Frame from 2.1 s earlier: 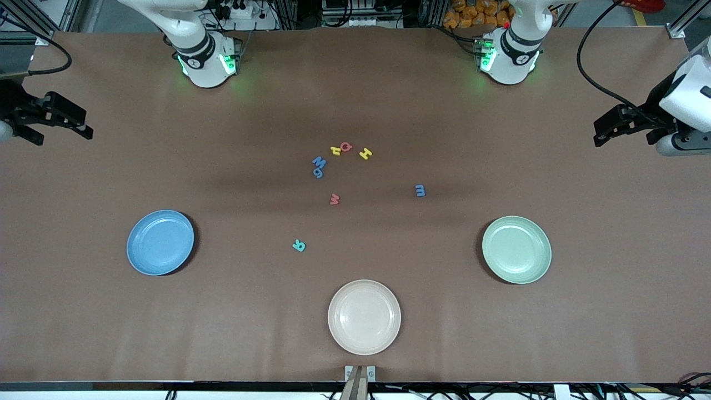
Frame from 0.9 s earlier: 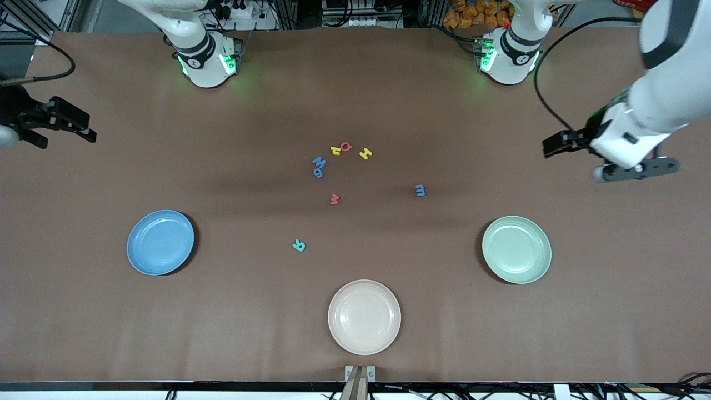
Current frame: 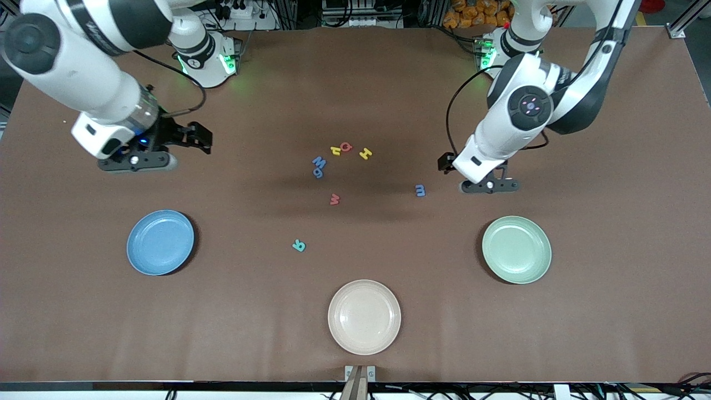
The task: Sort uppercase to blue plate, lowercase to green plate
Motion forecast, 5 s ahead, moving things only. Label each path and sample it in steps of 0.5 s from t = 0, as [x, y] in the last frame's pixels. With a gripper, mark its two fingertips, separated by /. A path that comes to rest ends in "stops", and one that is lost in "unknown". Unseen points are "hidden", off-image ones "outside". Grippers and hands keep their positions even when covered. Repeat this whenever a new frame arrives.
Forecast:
blue lowercase letter m: [420, 190] [420, 190] hidden hidden hidden hidden hidden hidden hidden hidden [512, 241]
robot's left gripper: [447, 171]/[480, 170] [419, 179]/[450, 179] [406, 186]/[435, 186] [406, 190]/[433, 191] [414, 194]/[436, 194] [414, 195]/[434, 194] [418, 197]/[426, 197] [439, 220]/[448, 219] [488, 233]/[497, 233] [517, 234]/[526, 235] [512, 239]/[529, 240]
robot's right gripper: [167, 153]/[205, 150] [200, 153]/[235, 159] [236, 157]/[264, 172] [272, 164]/[296, 182] [292, 169]/[315, 184] [294, 161]/[317, 175] [305, 159]/[327, 173] [307, 158]/[329, 171] [307, 158]/[329, 171] [308, 158]/[329, 171] [317, 162]/[326, 168]

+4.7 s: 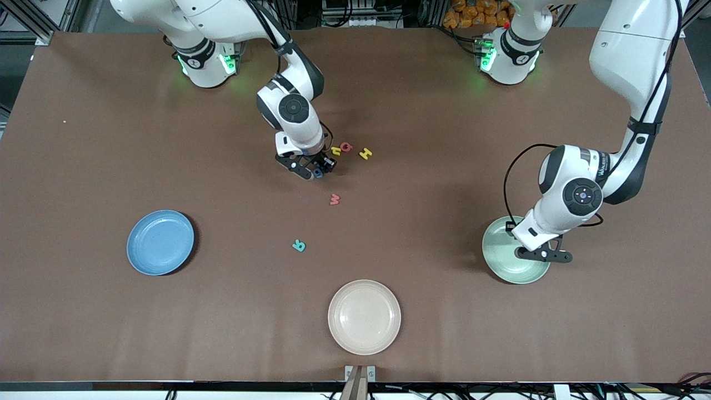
robot's left gripper: [516, 237]/[526, 238] [502, 241]/[530, 243] [450, 230]/[482, 232] [383, 208]/[413, 210] [343, 190]/[371, 196] [327, 154]/[347, 172] [336, 147]/[347, 170] [334, 140]/[340, 164] stops
robot's right gripper: [314, 161]/[327, 170] [317, 162]/[326, 168] [298, 170]/[308, 177] [235, 207]/[246, 212] [157, 228]/[170, 231] [139, 240]/[155, 243] [137, 237]/[167, 242] [152, 232]/[181, 239] stops

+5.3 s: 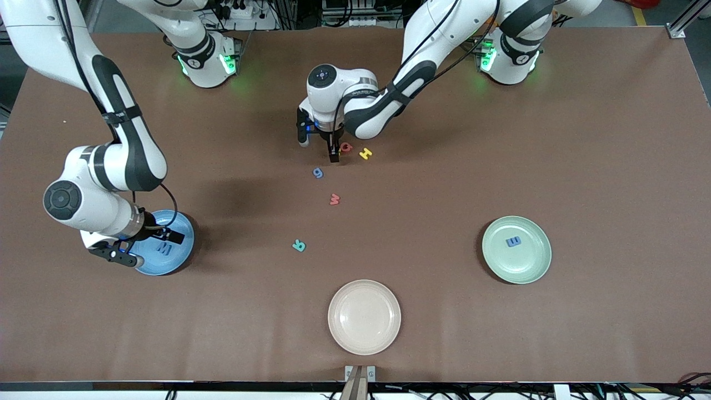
robot's left gripper: [333, 143]/[334, 159] [333, 148]/[333, 156] [331, 154]/[333, 162] [338, 168]/[341, 175] [410, 210]/[417, 216] [498, 241]/[507, 245] [509, 239]/[521, 244] [504, 240]/[536, 252] stops
robot's right gripper: [153, 230]/[180, 240] [153, 230]/[180, 240] [158, 230]/[185, 241] [186, 230]/[212, 243] [229, 223]/[257, 232] [304, 203]/[335, 200] [357, 161]/[380, 148] [365, 154]/[380, 135] [361, 161]/[374, 141] stops

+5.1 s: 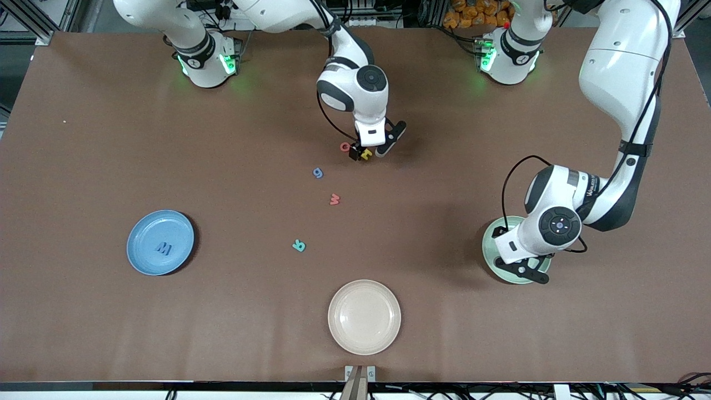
yellow uppercase letter H: [366, 153] [366, 153] [366, 154] [366, 155] [356, 165] hidden hidden hidden [142, 240] [142, 240] hidden
robot's left gripper: [502, 240]/[534, 251] [504, 243]/[537, 253] [506, 237]/[541, 245] [516, 224]/[554, 232] [514, 220]/[552, 228] [476, 209]/[514, 218] [397, 191]/[432, 200] [333, 175]/[364, 184] [322, 181]/[350, 189] [324, 193]/[345, 195] [324, 200]/[344, 200]
robot's right gripper: [358, 157]/[374, 139] [359, 159]/[375, 140] [357, 161]/[373, 143] [361, 160]/[370, 150] [356, 166]/[362, 159] [311, 185]/[320, 180] [209, 220]/[220, 215] [124, 239]/[136, 234] [122, 243]/[153, 232] [133, 246]/[165, 234] [135, 245]/[167, 233]

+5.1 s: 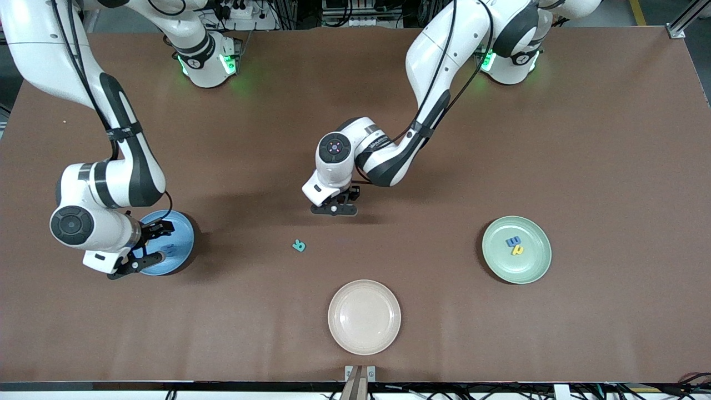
robot's left gripper: [325, 200]/[343, 201] [325, 198]/[336, 198] [326, 199]/[337, 199] [331, 205]/[339, 205] [387, 235]/[397, 236] [502, 242]/[512, 245] [515, 239]/[525, 241] [509, 239]/[537, 245] [512, 238]/[547, 246] [515, 234]/[551, 241] [519, 233]/[556, 240]
robot's right gripper: [136, 245]/[167, 233] [138, 244]/[169, 232] [141, 244]/[172, 232] [156, 241]/[187, 231] [193, 231]/[224, 226] [259, 213]/[288, 203] [323, 185]/[343, 165] [340, 161]/[352, 138] stops

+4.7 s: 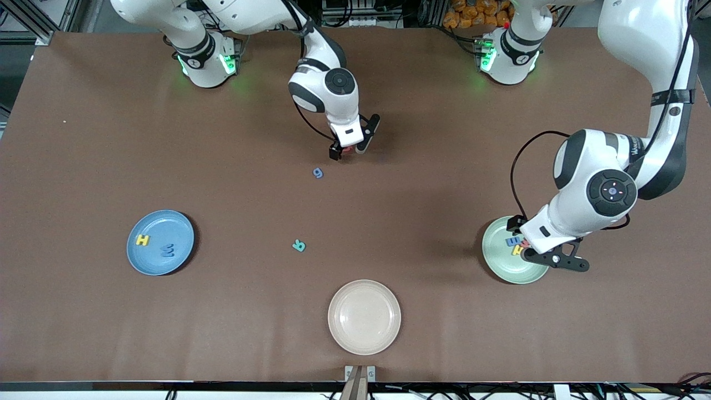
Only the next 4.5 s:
red uppercase letter Q: [345, 147] [345, 147] hidden hidden [345, 152] [343, 156] hidden hidden hidden [149, 250]
robot's left gripper: [515, 233]/[552, 241] [520, 233]/[556, 240] [519, 231]/[556, 238] [519, 231]/[556, 237] [519, 231]/[556, 237] [517, 230]/[553, 237] [478, 220]/[513, 229] [386, 182]/[420, 186] [327, 168]/[357, 163] [303, 165]/[330, 156]
robot's right gripper: [338, 157]/[350, 135] [339, 157]/[351, 135] [340, 158]/[351, 136] [337, 161]/[348, 139] [340, 159]/[346, 148] [337, 162]/[342, 154] [281, 180]/[289, 173] [194, 210]/[206, 205] [150, 227]/[162, 223] [127, 233]/[161, 225]

